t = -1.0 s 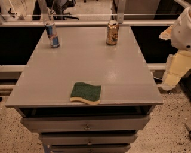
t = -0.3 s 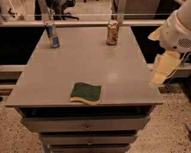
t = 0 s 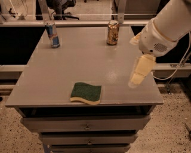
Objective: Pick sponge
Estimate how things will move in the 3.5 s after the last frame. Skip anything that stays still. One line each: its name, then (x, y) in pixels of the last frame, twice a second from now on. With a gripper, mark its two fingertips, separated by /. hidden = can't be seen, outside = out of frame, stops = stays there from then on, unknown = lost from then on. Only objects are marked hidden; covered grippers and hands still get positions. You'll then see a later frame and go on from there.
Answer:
green and yellow sponge: (86, 94) (86, 94) (86, 94) (86, 94) (86, 93) (86, 91) (87, 82) (89, 74)
robot gripper: (132, 86)/(131, 42) (110, 92)/(111, 52) (94, 100)/(97, 61) (86, 107)/(91, 67) (82, 106)/(86, 75) (81, 101)/(84, 79) (83, 90)/(86, 70) (84, 81)/(87, 62)

